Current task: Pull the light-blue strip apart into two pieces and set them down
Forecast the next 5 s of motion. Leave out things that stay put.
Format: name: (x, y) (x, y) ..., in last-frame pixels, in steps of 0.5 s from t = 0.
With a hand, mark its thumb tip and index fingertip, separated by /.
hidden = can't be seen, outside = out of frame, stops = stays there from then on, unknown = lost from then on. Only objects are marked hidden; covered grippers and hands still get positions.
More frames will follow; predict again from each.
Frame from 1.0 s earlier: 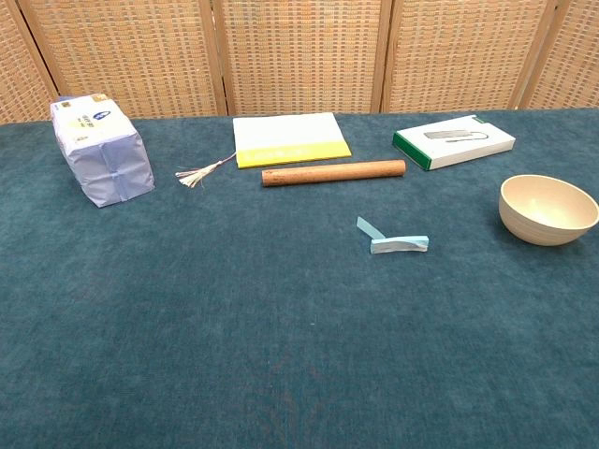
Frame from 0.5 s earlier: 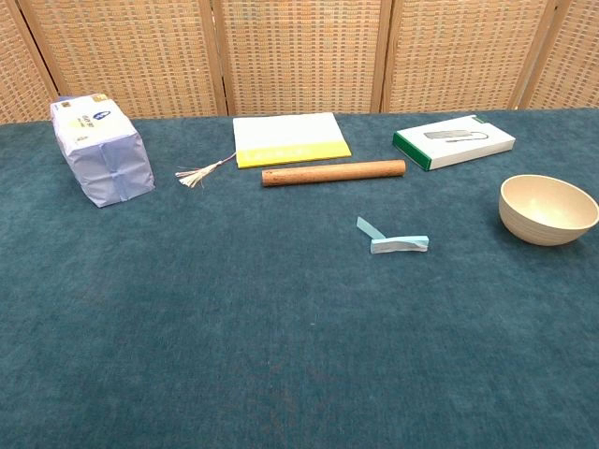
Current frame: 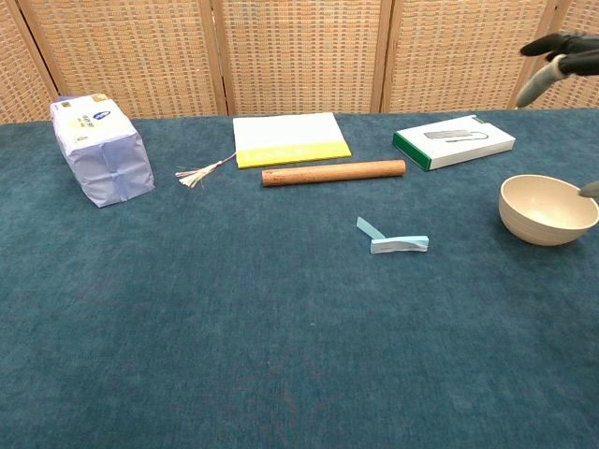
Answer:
light-blue sticky note pad: (400, 244) (400, 244) (400, 244) (400, 244) (399, 245) (395, 242) (372, 234) (330, 228) (311, 211) (312, 198) (318, 194)
light-blue paper strip: (372, 229) (372, 229) (372, 229) (372, 229) (371, 230) (364, 229) (337, 222) (289, 217) (271, 195) (272, 180) (278, 174)
left robot hand: outside outside outside outside outside outside outside (150, 168)/(179, 109) (177, 190)/(198, 137) (218, 198)/(226, 158) (243, 184)/(240, 154)
right robot hand: (579, 193)/(519, 105) (450, 213)/(422, 171) (431, 242)/(415, 211) (422, 247)/(413, 225) (416, 249)/(410, 234) (411, 242)/(408, 234) (389, 231)/(386, 223) (350, 225)/(346, 216) (331, 210)/(328, 200) (332, 199)/(329, 188) (338, 195)/(336, 184)

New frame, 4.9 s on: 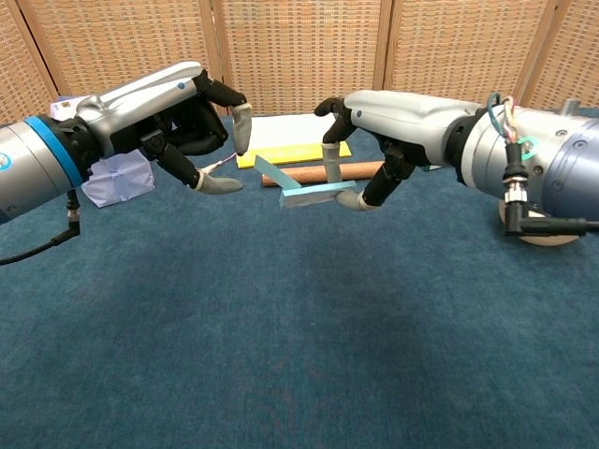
light-blue sticky note pad: (317, 195) (323, 191) (328, 188) (328, 191) (328, 190) (328, 188) (328, 182) (328, 181) (360, 166) (390, 169) (436, 259)
light-blue paper strip: (277, 174) (281, 172) (286, 168) (286, 173) (287, 169) (287, 166) (285, 162) (285, 162) (232, 137) (67, 107) (133, 197)
left robot hand: (241, 186)/(241, 153) (251, 174)/(237, 157) (256, 170)/(239, 159) (257, 168)/(265, 149) (262, 155)/(278, 143) (265, 152)/(283, 144) (266, 153)/(284, 147) (270, 153)/(273, 152) (224, 125)/(228, 123) (53, 94)/(58, 92) outside
right robot hand: (337, 195)/(335, 185) (343, 192)/(341, 181) (348, 190)/(345, 179) (348, 192)/(346, 181) (348, 191)/(345, 180) (349, 189)/(346, 177) (348, 183)/(346, 172) (349, 181)/(346, 170) (378, 167)/(376, 156) (415, 166)/(402, 154) (451, 161)/(413, 56)

